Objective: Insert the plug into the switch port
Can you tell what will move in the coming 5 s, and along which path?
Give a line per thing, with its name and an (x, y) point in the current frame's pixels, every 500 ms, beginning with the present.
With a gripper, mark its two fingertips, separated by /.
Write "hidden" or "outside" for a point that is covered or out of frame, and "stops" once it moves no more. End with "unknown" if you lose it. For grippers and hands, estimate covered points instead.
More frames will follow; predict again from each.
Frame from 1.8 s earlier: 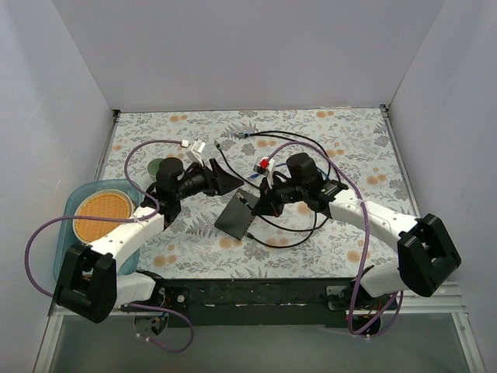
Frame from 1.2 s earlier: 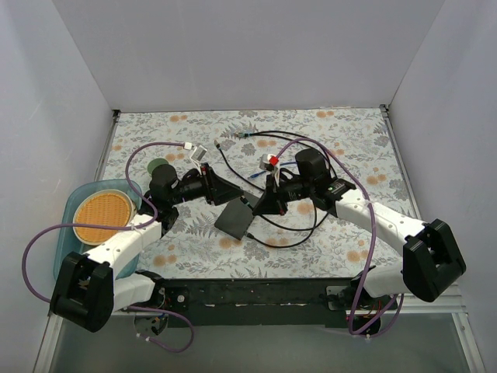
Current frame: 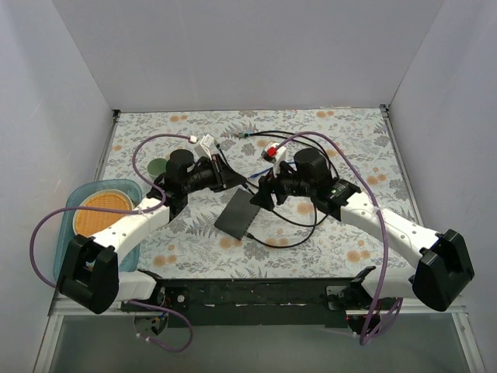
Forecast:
long black cable with teal-banded plugs: (295, 180) (296, 181) (296, 181) (297, 182) (298, 184) (298, 187) (299, 189) stops
robot's left gripper: (245, 179)/(246, 179) (242, 180)/(244, 179) (242, 182)/(244, 181) (236, 185)/(250, 178) (219, 185)/(240, 176) (214, 194)/(234, 187) (223, 202)/(238, 199) (226, 205)/(239, 201) stops
robot's right gripper: (250, 200)/(260, 187) (247, 200)/(257, 189) (244, 194)/(252, 186) (246, 190)/(246, 190) (260, 205)/(260, 205) (261, 226)/(261, 226) (261, 235)/(261, 235) stops

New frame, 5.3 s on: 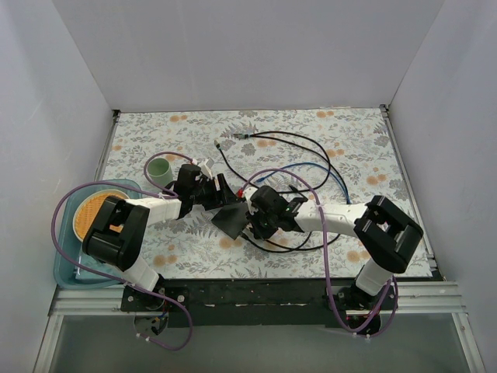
robot's left gripper: (227, 204)/(239, 201) (226, 204)/(241, 200) (223, 206)/(240, 200) (223, 207)/(240, 201) (221, 207)/(237, 201) (222, 208)/(235, 203) (222, 208)/(232, 204) (221, 207)/(230, 204) (222, 207)/(232, 204) (222, 210)/(231, 207) (221, 214)/(238, 207)
robot's right gripper: (256, 235)/(256, 235) (254, 235)/(254, 235) (252, 236)/(252, 236) (251, 237)/(251, 237) (247, 237)/(247, 237) (248, 236)/(248, 236) (247, 236)/(247, 236) (246, 235)/(246, 235) stops

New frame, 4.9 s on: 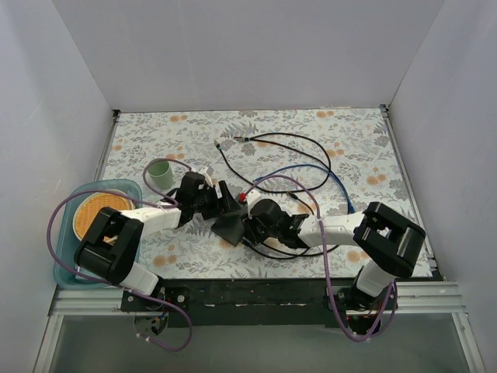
blue ethernet cable: (310, 181) (313, 180) (313, 180) (313, 180) (313, 180) (313, 180) (308, 192) (302, 214) (306, 231) stops
robot's left gripper: (223, 213)/(239, 208) (209, 210)/(229, 199) (200, 172)/(222, 161) (203, 174)/(224, 165) (209, 177)/(229, 170) (211, 178)/(229, 171) (211, 180)/(229, 173) (216, 182)/(232, 177) (236, 186)/(247, 185) (243, 191)/(252, 190) (250, 191)/(251, 191)
robot's right gripper: (245, 233)/(250, 229) (250, 231)/(268, 219) (252, 183)/(274, 173) (256, 182)/(273, 170) (266, 181)/(281, 168) (261, 178)/(271, 166) (263, 170)/(263, 170) (263, 172)/(263, 172) (256, 198)/(256, 198) stops

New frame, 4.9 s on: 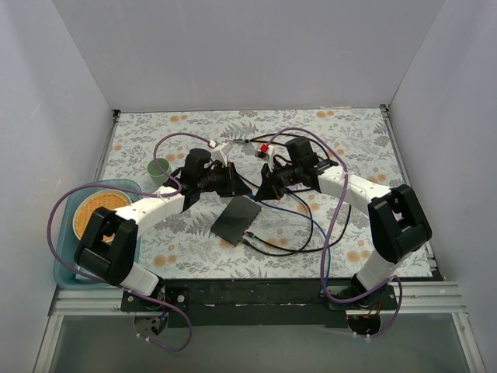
blue ethernet cable: (304, 233) (304, 233) (304, 232) (304, 232) (304, 232) (304, 232) (304, 232) (309, 237) (311, 241) (312, 243) (313, 248)
robot's left gripper: (249, 191)/(251, 191) (250, 190)/(252, 189) (248, 190)/(250, 189) (248, 190)/(249, 190) (248, 190)/(250, 189) (248, 189)/(250, 188) (230, 189)/(252, 182) (210, 191)/(234, 184) (206, 197)/(230, 191) (207, 202)/(231, 197) (214, 205)/(235, 200)
robot's right gripper: (254, 198)/(254, 198) (256, 195)/(262, 185) (251, 196)/(261, 180) (252, 198)/(263, 183) (253, 200)/(259, 192) (255, 197)/(255, 197) (256, 196)/(256, 196) (264, 207)/(264, 207) (265, 211)/(265, 211) (264, 216)/(264, 216) (265, 227)/(265, 227)

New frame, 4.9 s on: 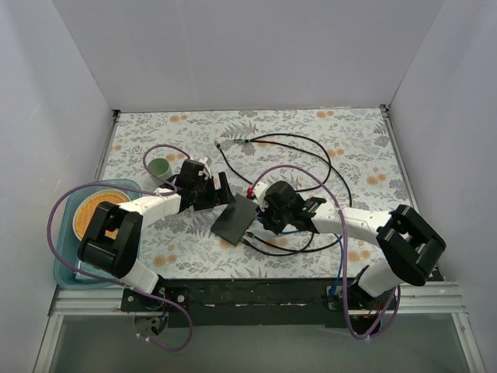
robot's left gripper: (213, 205)/(235, 200) (217, 205)/(237, 200) (218, 207)/(238, 202) (219, 208)/(238, 203) (220, 209)/(239, 204) (221, 210)/(240, 205) (223, 210)/(240, 206) stops
robot's right gripper: (266, 226)/(266, 226) (263, 230)/(263, 230) (263, 233)/(263, 233) (263, 233)/(263, 233) (263, 233)/(263, 233) (262, 233)/(262, 233) (260, 232)/(260, 232) (258, 231)/(258, 231) stops

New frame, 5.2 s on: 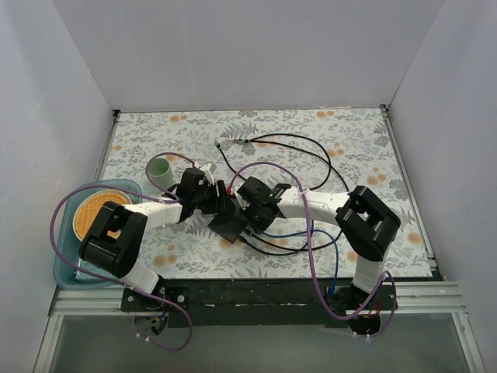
black cable with pale plug: (275, 162) (275, 162) (275, 162) (275, 162) (275, 162) (275, 162) (277, 163) (287, 171) (289, 190) (288, 194) (287, 194)
robot's left gripper: (226, 210)/(236, 208) (219, 210)/(240, 206) (211, 213)/(234, 207) (204, 190)/(228, 184) (197, 182)/(221, 176) (196, 181)/(221, 175) (199, 184)/(222, 178) (199, 186)/(222, 180) (202, 187)/(225, 181) (202, 191)/(225, 184) (199, 193)/(223, 185)
robot's right gripper: (256, 230)/(256, 230) (253, 226)/(254, 225) (250, 228)/(260, 217) (247, 202)/(264, 188) (229, 172)/(244, 162) (226, 161)/(236, 155) (235, 169)/(236, 168) (251, 182)/(251, 182) (255, 223)/(255, 223) (254, 235)/(263, 221) (231, 218)/(237, 209)

